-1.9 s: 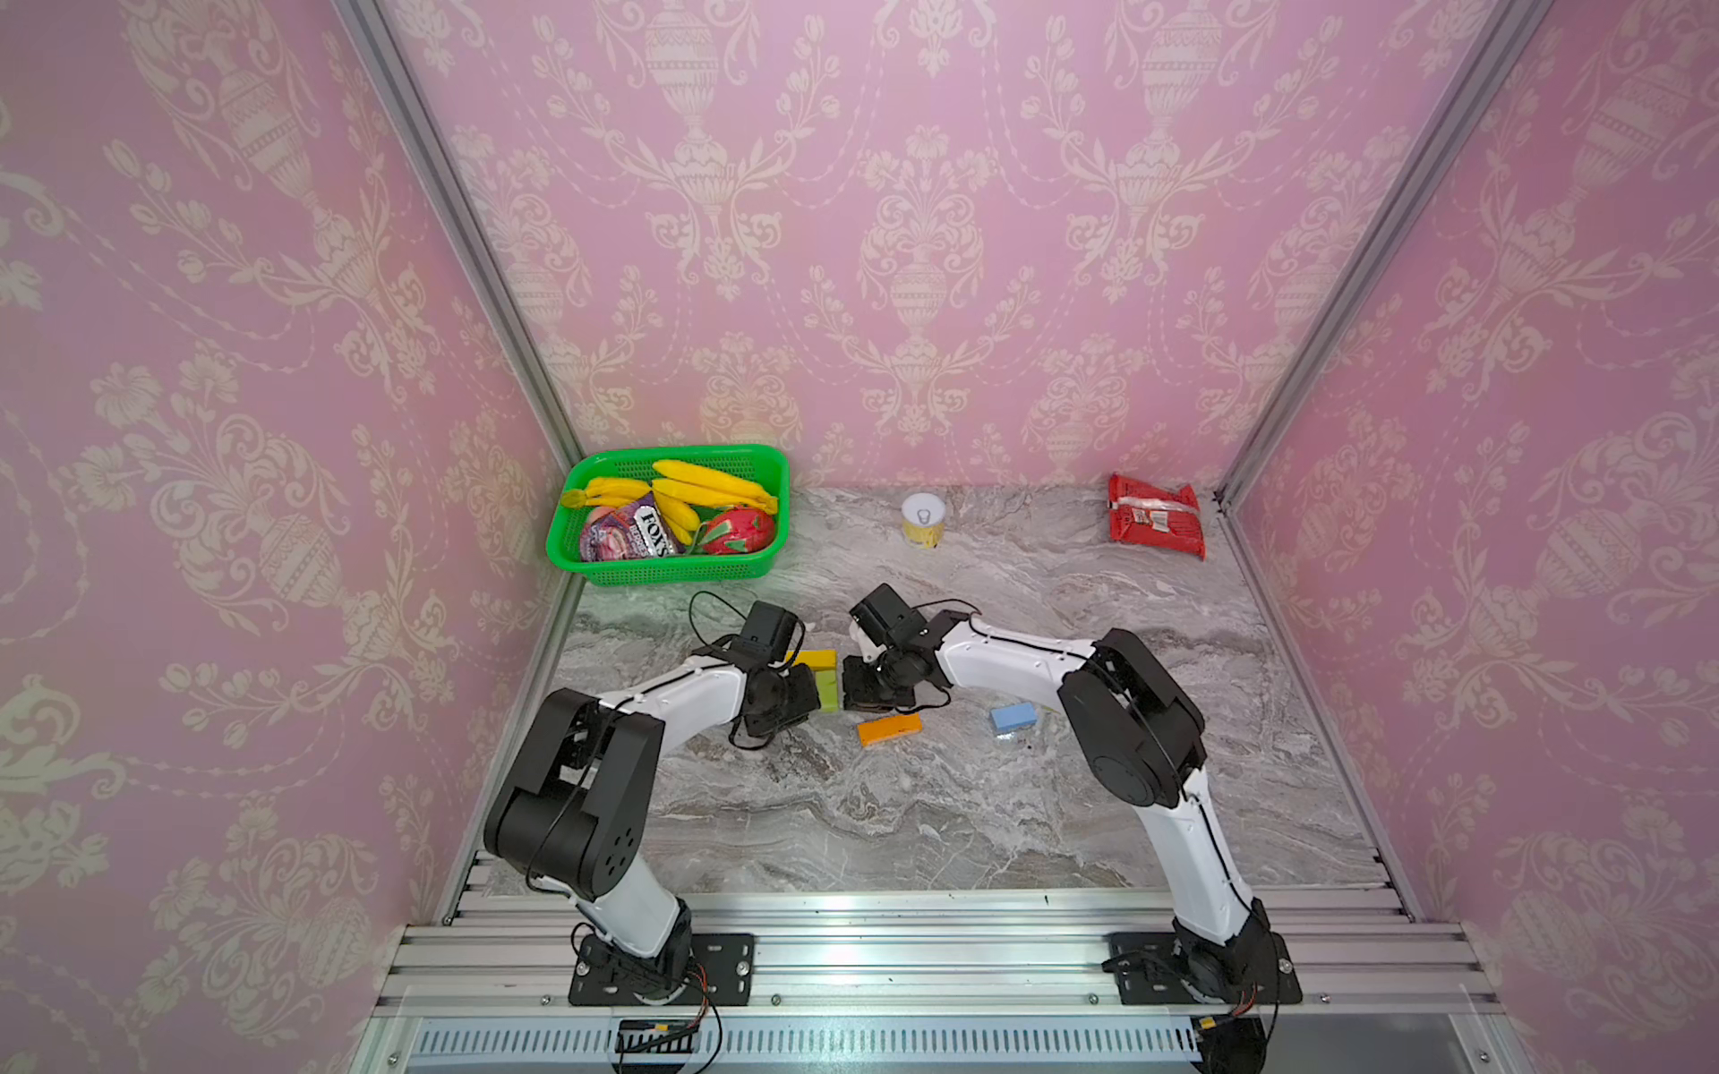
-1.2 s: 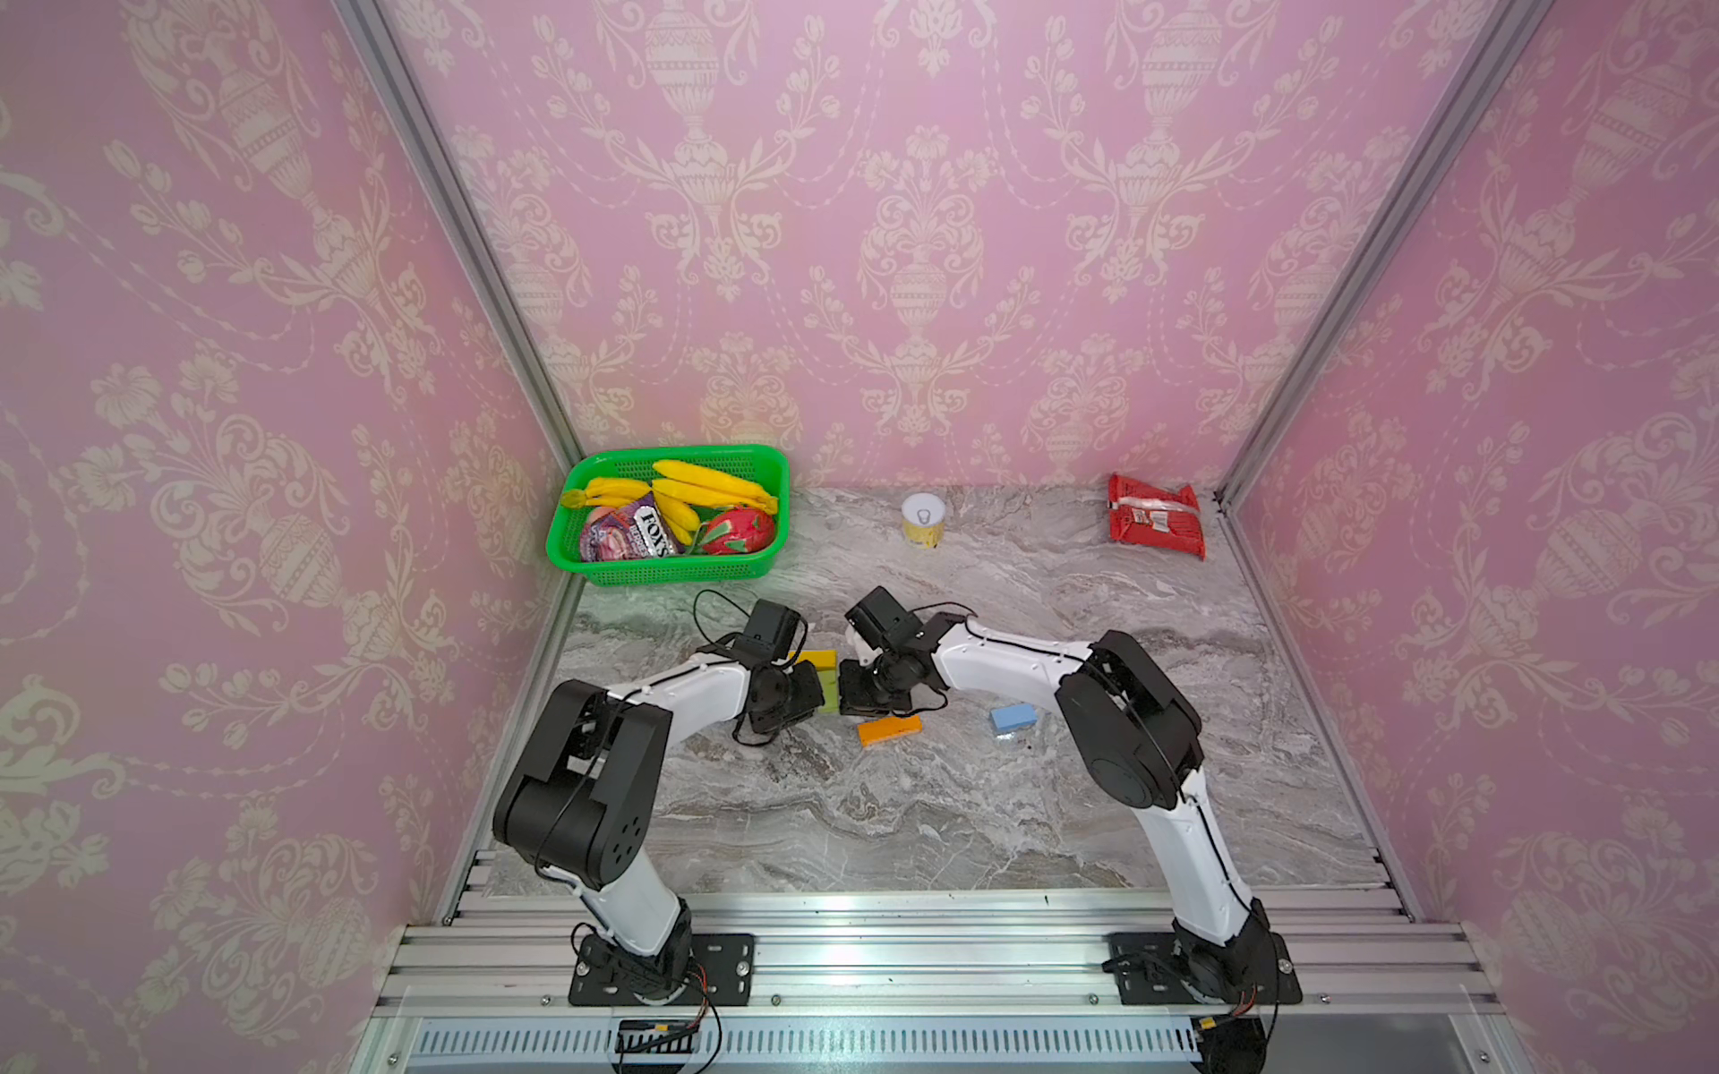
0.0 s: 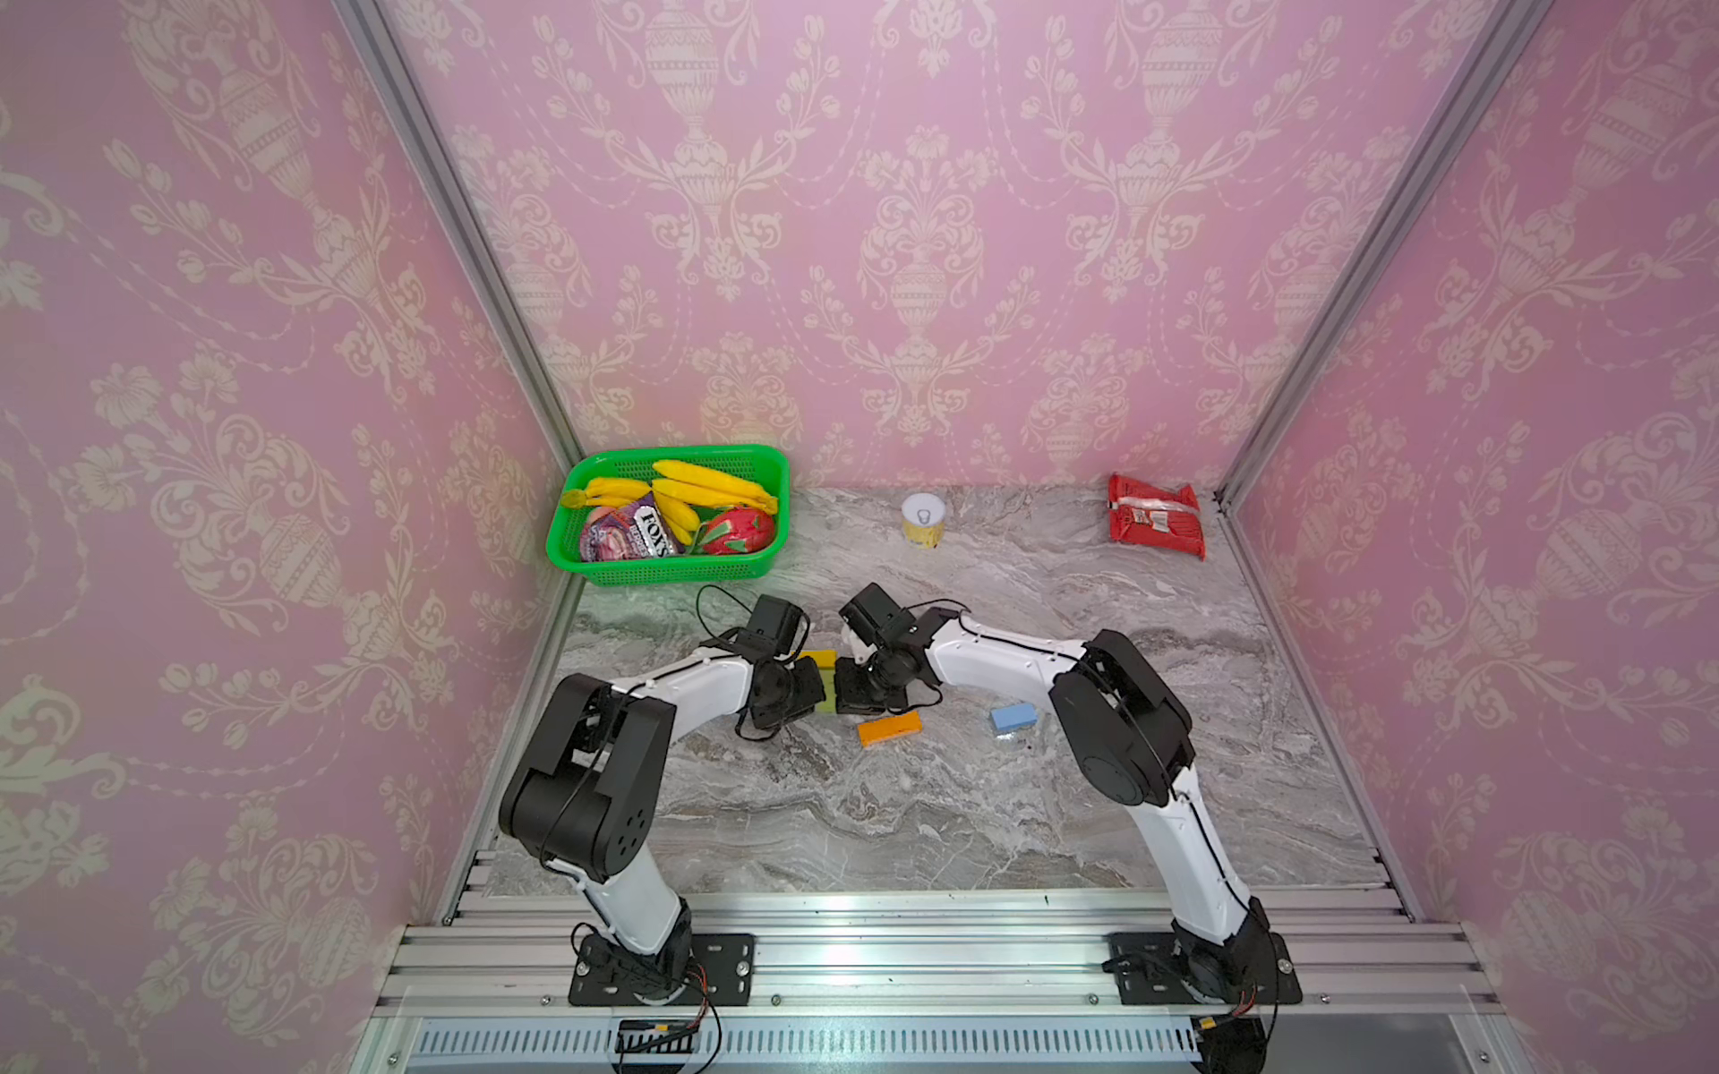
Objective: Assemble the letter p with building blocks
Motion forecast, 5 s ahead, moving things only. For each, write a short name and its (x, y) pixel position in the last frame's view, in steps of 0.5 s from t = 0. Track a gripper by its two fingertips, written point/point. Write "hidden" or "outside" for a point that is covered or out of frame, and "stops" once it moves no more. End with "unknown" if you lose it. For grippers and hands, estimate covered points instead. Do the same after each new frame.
robot's left gripper: (811, 705)/(812, 705) (810, 704)/(810, 704) (811, 701)/(811, 701) (811, 701)/(811, 701) (811, 699)/(812, 699) (803, 693)/(803, 693) (761, 658)/(761, 658) (748, 681)/(748, 681) stops
robot's right gripper: (838, 709)/(841, 709) (837, 707)/(840, 707) (838, 705)/(841, 705) (838, 702)/(841, 702) (838, 702)/(842, 702) (840, 700)/(843, 701) (856, 681)/(859, 682) (853, 681)/(856, 681) (846, 679)/(849, 679) stops

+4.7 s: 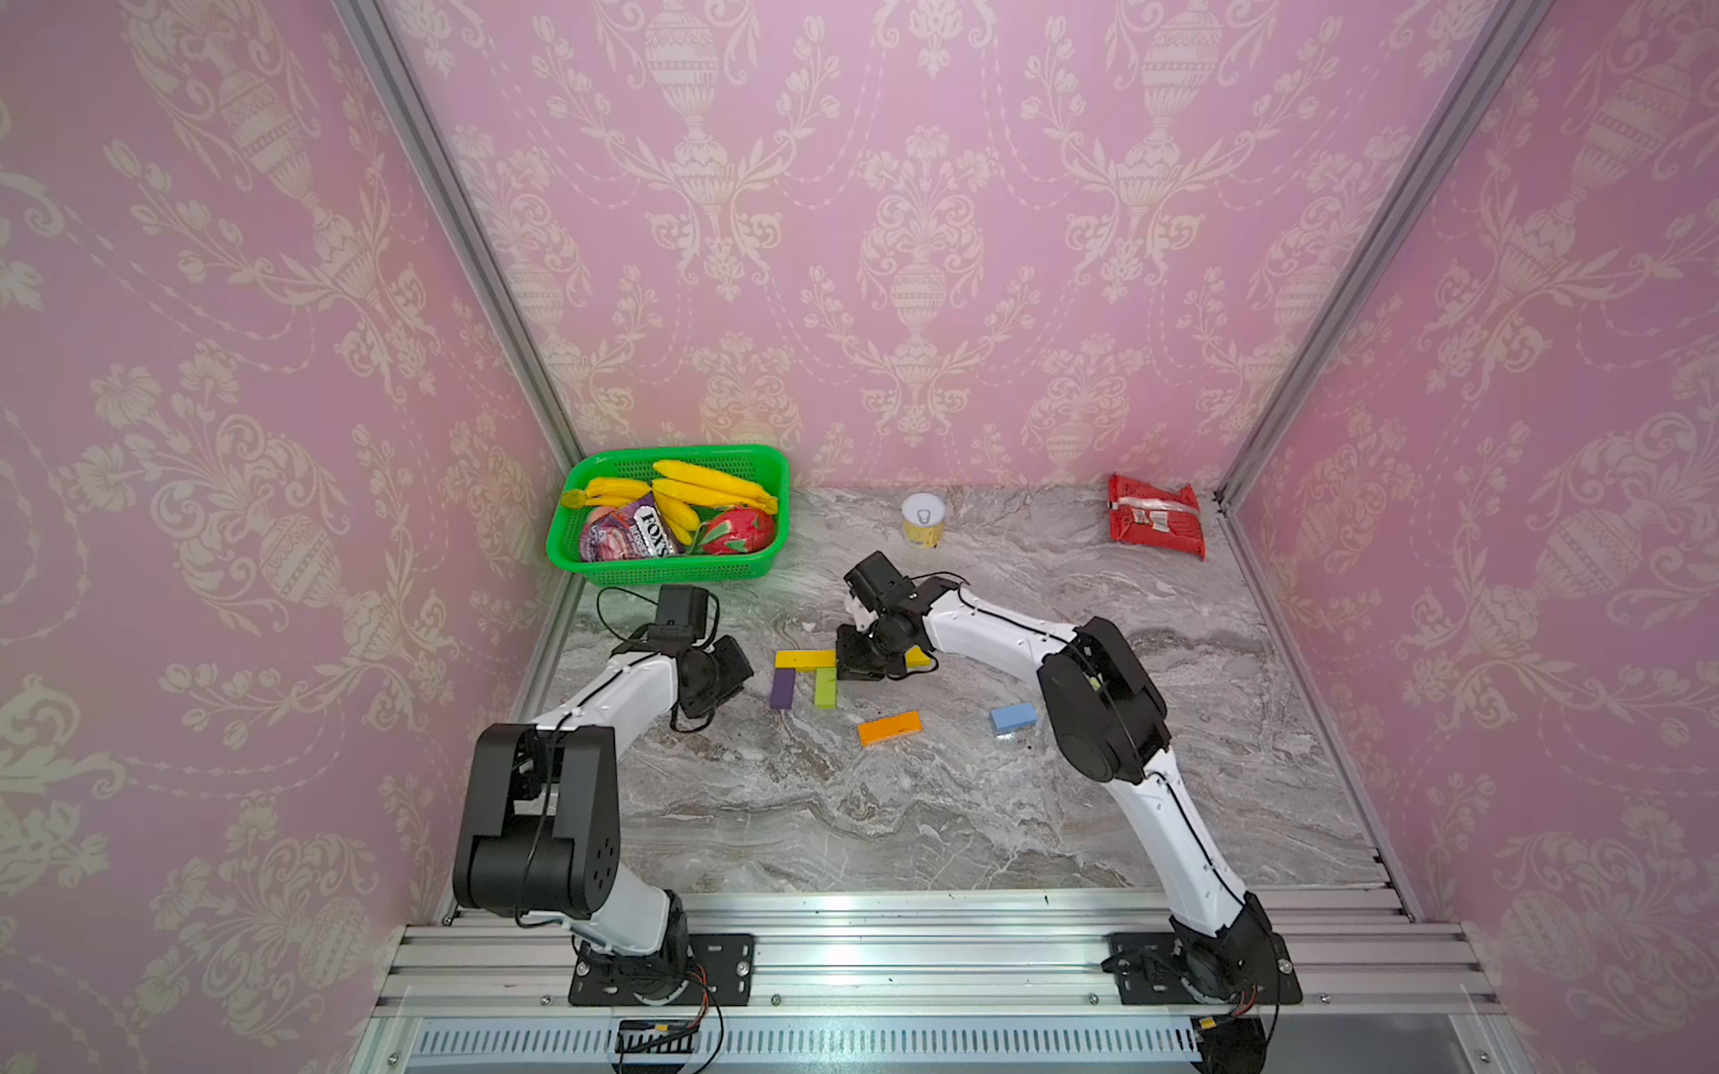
robot's right gripper: (839, 675)/(842, 675) (839, 674)/(842, 675) (848, 663)/(878, 662) (878, 644)/(928, 637) (879, 657)/(928, 650) (880, 658)/(926, 653) (885, 657)/(922, 652) (888, 677)/(927, 672) (840, 698)/(881, 691) (819, 724)/(860, 717) (803, 725)/(844, 718)

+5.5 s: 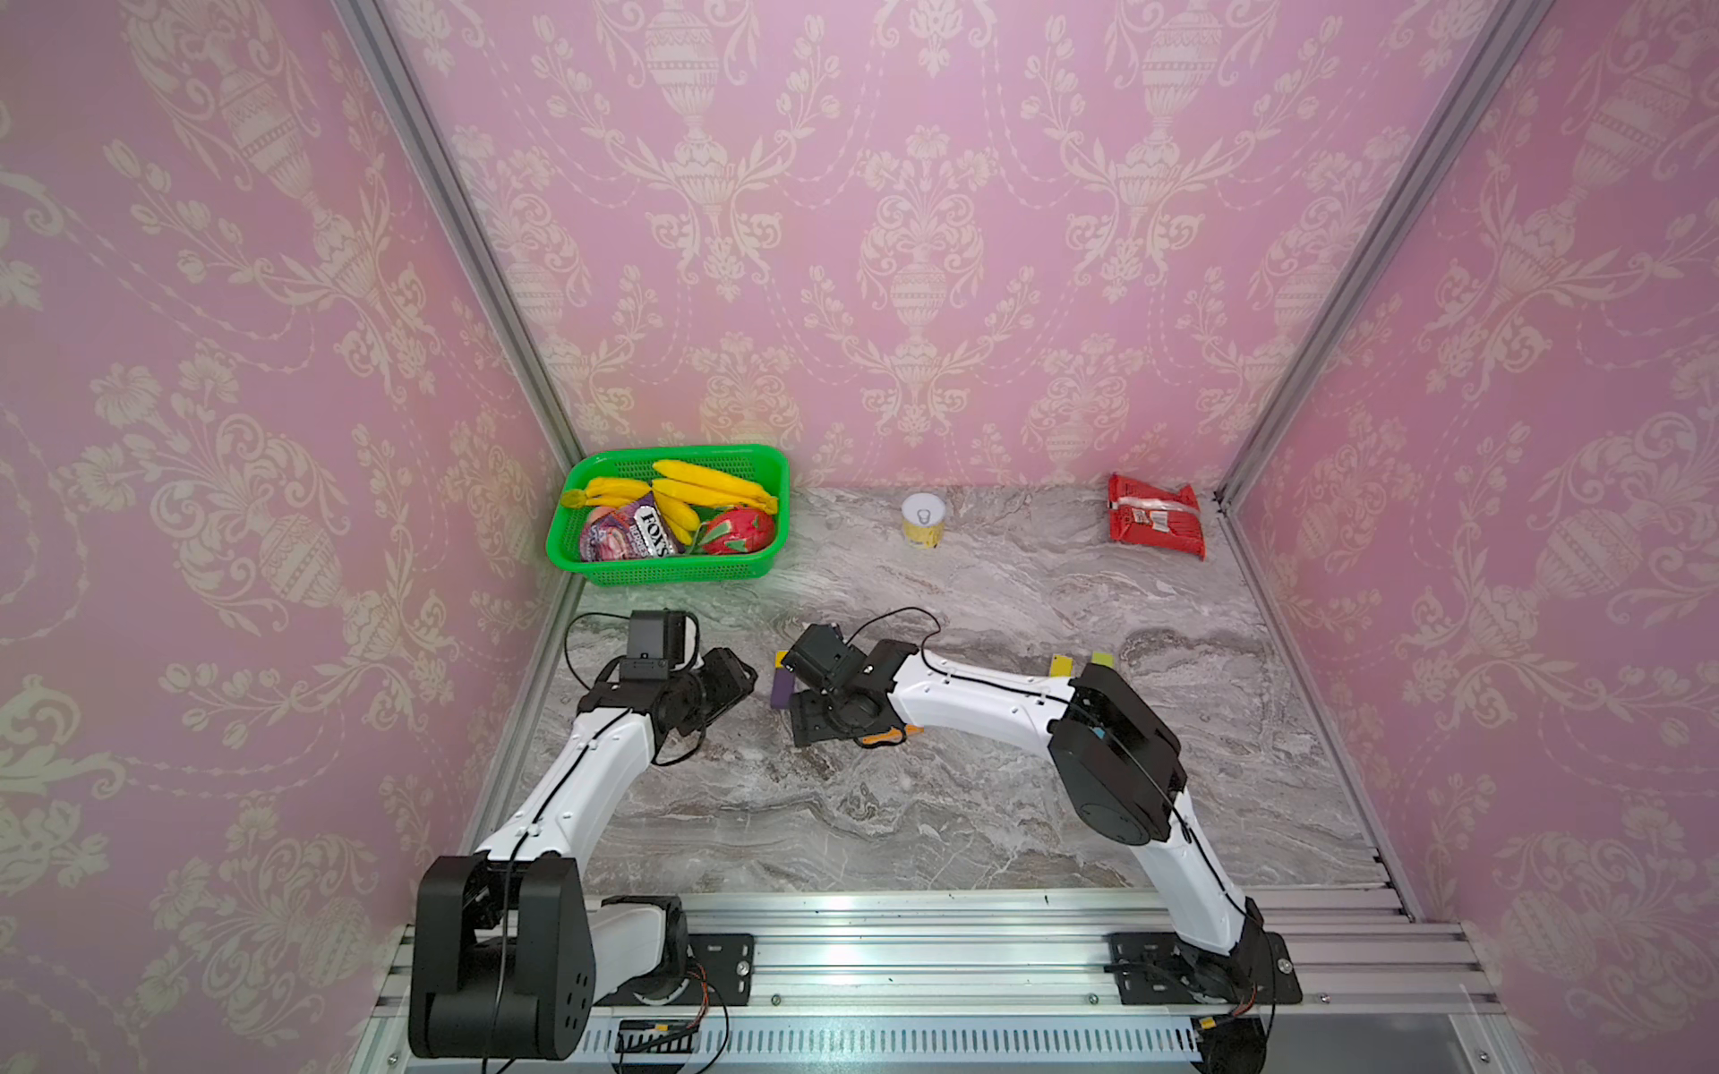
robot's left gripper: (729, 694)/(754, 675) (748, 723)/(767, 707) (773, 747)/(773, 747) (794, 740)/(794, 740) (797, 734)/(798, 734) (792, 730)/(792, 730) stops
robot's right gripper: (799, 726)/(852, 717) (831, 679)/(869, 674) (856, 683)/(860, 682) (846, 704)/(849, 704) stops

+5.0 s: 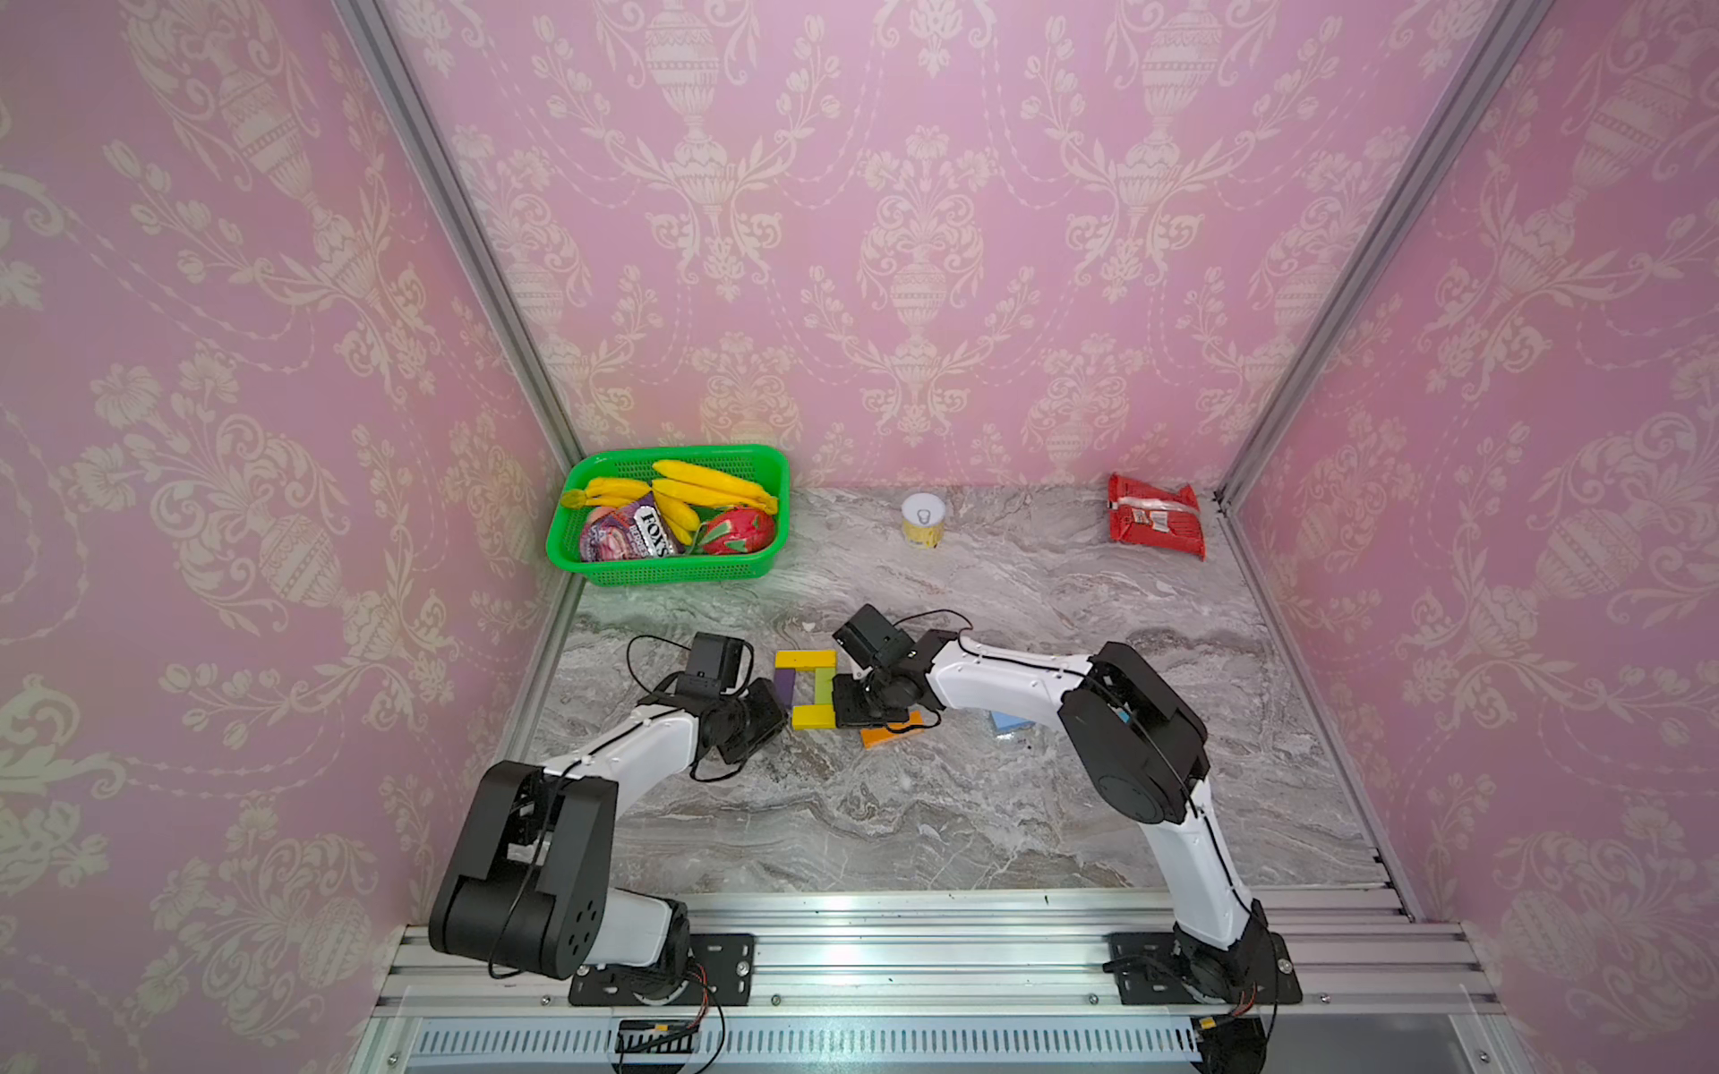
robot's left gripper: (784, 722)/(784, 722) (765, 717)/(791, 699) (815, 720)/(843, 708) (807, 676)/(840, 666) (754, 674)/(787, 660) (752, 687)/(786, 672) stops
robot's right gripper: (840, 716)/(844, 716) (856, 704)/(910, 695) (903, 718)/(959, 715) (876, 707)/(932, 708) (843, 710)/(897, 709) (856, 712)/(910, 707) (873, 705)/(927, 696) (862, 719)/(914, 702) (894, 748)/(947, 728) (895, 757)/(946, 745) (904, 752)/(924, 749)

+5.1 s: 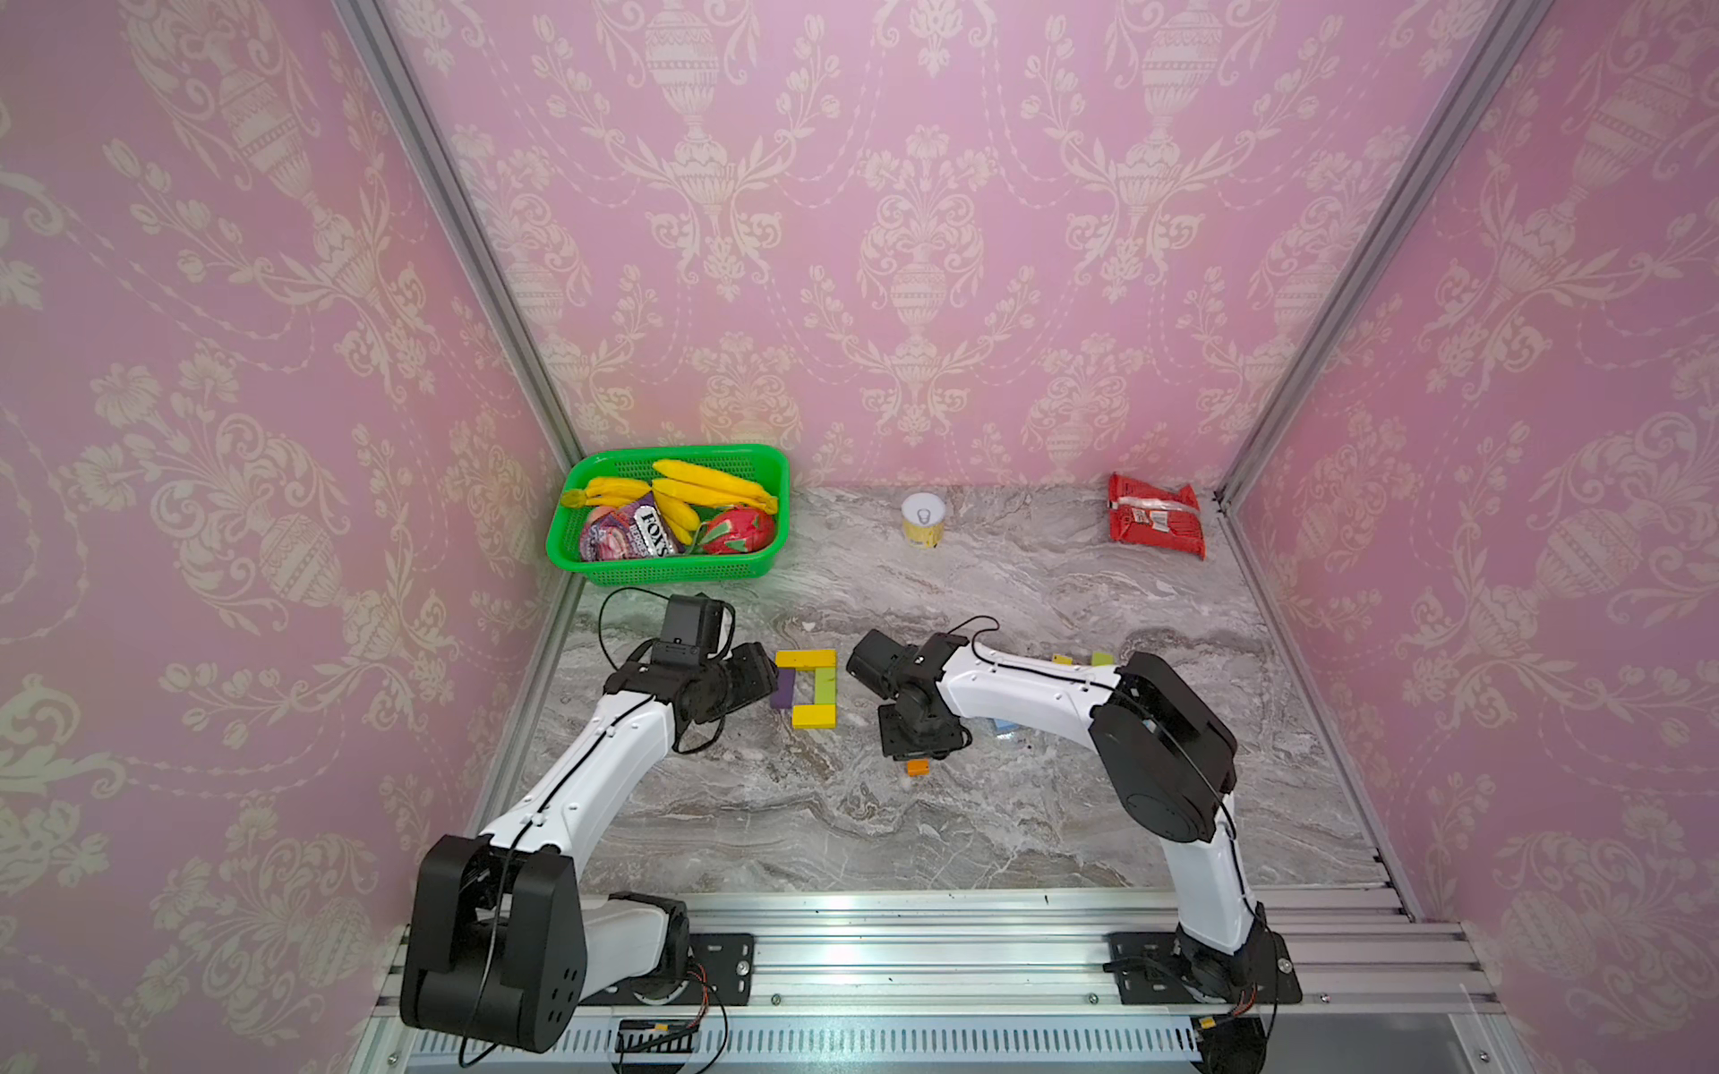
long orange block: (916, 746) (889, 722) (835, 738) (782, 754) (775, 770) stops
robot's left gripper: (742, 689)/(776, 672) (727, 683)/(760, 662) (690, 663)/(718, 633) (680, 677)/(708, 645) (680, 721)/(707, 688) (694, 764)/(713, 739) (743, 796)/(744, 796) (755, 771)/(756, 771) (759, 752)/(760, 752) (748, 756)/(748, 755) (754, 785)/(754, 785)
robot's right gripper: (905, 752)/(924, 749) (875, 727)/(894, 724) (777, 739)/(797, 734) (770, 760)/(790, 754) (764, 776)/(793, 767) (790, 761)/(816, 752) (828, 769)/(831, 768) (788, 774)/(792, 773) (783, 756)/(786, 756) (806, 766)/(810, 766) (789, 769)/(793, 768)

